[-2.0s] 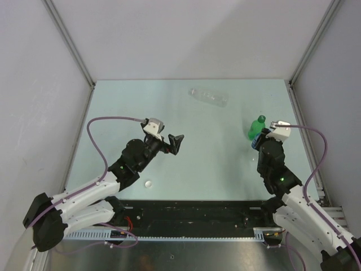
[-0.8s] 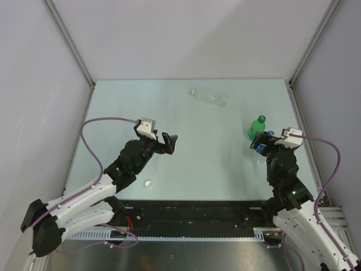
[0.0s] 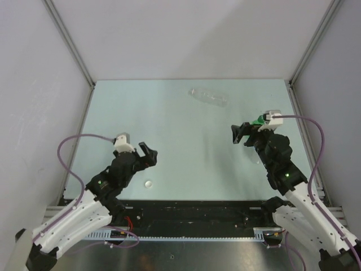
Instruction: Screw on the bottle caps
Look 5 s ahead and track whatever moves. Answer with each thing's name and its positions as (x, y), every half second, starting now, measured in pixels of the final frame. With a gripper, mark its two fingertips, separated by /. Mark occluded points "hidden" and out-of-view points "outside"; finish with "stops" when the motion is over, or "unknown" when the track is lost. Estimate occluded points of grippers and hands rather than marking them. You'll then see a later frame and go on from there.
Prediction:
clear plastic bottle: (209, 97) (209, 97) (209, 97) (209, 97) (206, 109) (191, 138) (186, 146) (179, 153) stops
white cap with blue top: (148, 184) (148, 184) (148, 184) (148, 184) (148, 184) (148, 184) (148, 184) (148, 184) (148, 184) (150, 183) (165, 161)
robot's left gripper: (138, 156)/(156, 151) (133, 172)/(150, 165) (133, 166)/(151, 159) (133, 165)/(150, 159) (133, 169)/(151, 163) (136, 177)/(149, 172) (142, 183)/(150, 179) (143, 183)/(149, 181) (144, 186)/(147, 185) (147, 184)/(147, 184) (160, 160)/(160, 160)
robot's right gripper: (233, 125)/(253, 124) (209, 117)/(226, 111) (209, 110)/(218, 96) (214, 107)/(219, 99) (210, 120)/(215, 115) (193, 153)/(200, 149) (187, 161)/(197, 155) (183, 160)/(198, 152) (187, 150)/(203, 143) (195, 137)/(214, 133) (195, 138)/(211, 133)

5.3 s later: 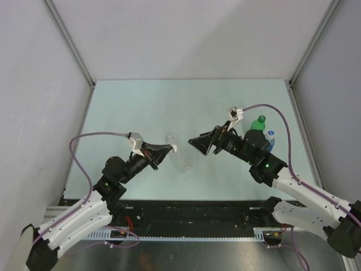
clear plastic bottle: (179, 153) (178, 154) (178, 154) (178, 154) (178, 154) (178, 154) (179, 155) (179, 156) (179, 155) (178, 154) (179, 144)
white cap with blue top: (174, 148) (180, 150) (182, 151) (182, 151) (183, 153) (188, 153) (191, 152) hidden hidden hidden hidden
robot's left gripper: (171, 146)/(171, 146) (180, 145)/(180, 145) (181, 147)/(181, 147) (182, 148)/(182, 148) (184, 151)/(184, 151) (183, 148)/(184, 153) (170, 132)/(181, 150) (170, 145)/(179, 145) (168, 156)/(183, 149) (173, 159)/(186, 155) (174, 150)/(185, 150)
robot's right gripper: (190, 140)/(200, 135) (187, 148)/(187, 145) (182, 151)/(181, 151) (181, 152)/(181, 152) (182, 153)/(181, 153) (183, 153)/(183, 152) (198, 145)/(200, 144) (220, 141)/(223, 140) (224, 141)/(229, 141) (226, 142)/(232, 141) (227, 141)/(232, 141)

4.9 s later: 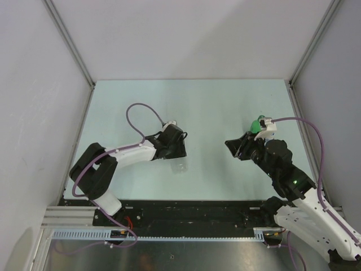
clear plastic bottle: (178, 152) (182, 133) (192, 161) (191, 164) (190, 164) (190, 163) (189, 169) (191, 174) (190, 170) (189, 162) (188, 155)
white cap with blue top: hidden hidden (218, 151) (214, 156) (210, 156) (209, 155) (208, 161) (209, 166) (207, 161) (205, 152) (202, 146)
robot's left gripper: (175, 155)/(185, 154) (181, 125)/(190, 132) (189, 159)/(189, 172) (190, 161)/(189, 174) (190, 162)/(190, 174) (190, 161)/(190, 174) (190, 167)/(188, 179) (193, 172)/(191, 183) (191, 173)/(189, 184) (189, 159)/(191, 170) (188, 154)/(191, 164)
robot's right gripper: (227, 141)/(232, 141) (225, 141)/(230, 140) (216, 151)/(220, 148) (212, 157)/(215, 154) (209, 157)/(212, 154) (208, 155)/(211, 150) (206, 164)/(208, 158) (208, 167)/(210, 161) (205, 167)/(207, 161) (202, 153)/(206, 149) (200, 144)/(205, 141)

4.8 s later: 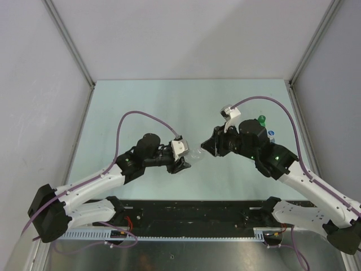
clear plastic bottle: (188, 157) (188, 152) (191, 145) (193, 146) (189, 159) (188, 163) (188, 165) (188, 165) (188, 165) (185, 165) (184, 152)
white cap with blue top: (203, 147) (200, 144) (205, 135) (205, 133) (202, 151) (201, 157) (202, 159) (202, 160) (202, 160) (201, 158) (198, 142)
robot's left gripper: (189, 155)/(192, 165) (190, 151)/(194, 160) (195, 145)/(199, 154) (193, 144)/(197, 154) (189, 159)/(192, 169) (188, 161)/(190, 171) (188, 163)/(190, 173) (188, 163)/(190, 173) (188, 163)/(190, 174) (187, 163)/(189, 173) (184, 151)/(188, 160)
robot's right gripper: (201, 145)/(206, 143) (197, 144)/(204, 141) (196, 148)/(208, 141) (209, 164)/(219, 144) (211, 172)/(216, 148) (204, 169)/(206, 148) (201, 166)/(202, 151) (200, 166)/(201, 152) (200, 164)/(201, 155) (199, 162)/(200, 154) (195, 147)/(199, 141)

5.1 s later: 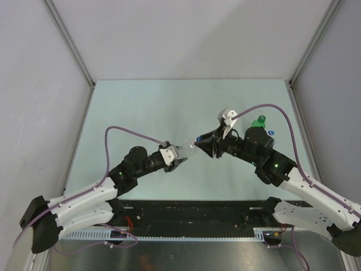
clear plastic bottle: (183, 150) (186, 142) (186, 139) (186, 140) (187, 141) (188, 137) (185, 151) (183, 177) stops
white cap with blue top: (198, 139) (199, 129) (199, 124) (199, 125) (198, 125) (196, 120) (194, 137) (196, 177) (197, 179) stops
robot's left gripper: (183, 148)/(188, 157) (183, 141)/(189, 150) (185, 140)/(191, 147) (186, 140)/(192, 148) (186, 142)/(193, 149) (188, 138)/(194, 144) (187, 149)/(191, 157) (188, 175)/(186, 185) stops
robot's right gripper: (195, 143)/(199, 138) (196, 130)/(201, 128) (196, 125)/(202, 124) (198, 126)/(204, 126) (195, 126)/(201, 125) (184, 134)/(200, 129) (201, 166)/(211, 142) (205, 188)/(203, 164) (197, 189)/(194, 171) (197, 189)/(194, 175) (195, 184)/(194, 176)

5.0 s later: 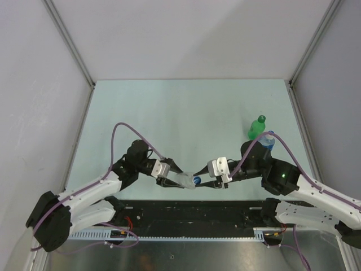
clear plastic bottle: (182, 180) (177, 160) (178, 150) (180, 143) (180, 139) (180, 135) (180, 140) (182, 156) (183, 169) stops
white cap with blue top: (196, 180) (189, 154) (190, 139) (191, 130) (190, 125) (188, 119) (189, 125) (194, 149) (199, 167) stops
robot's left gripper: (188, 177)/(185, 186) (182, 157)/(183, 167) (177, 146)/(182, 153) (179, 142)/(185, 150) (179, 142)/(185, 149) (181, 135)/(188, 141) (180, 135)/(186, 142) (184, 161)/(185, 170) (186, 166)/(185, 176) stops
robot's right gripper: (195, 184)/(194, 176) (185, 157)/(188, 149) (185, 134)/(190, 131) (190, 128)/(196, 128) (191, 126)/(197, 127) (183, 133)/(196, 132) (183, 156)/(198, 137) (204, 180)/(206, 157) (201, 179)/(200, 160) (198, 176)/(197, 163) (198, 177)/(197, 163)

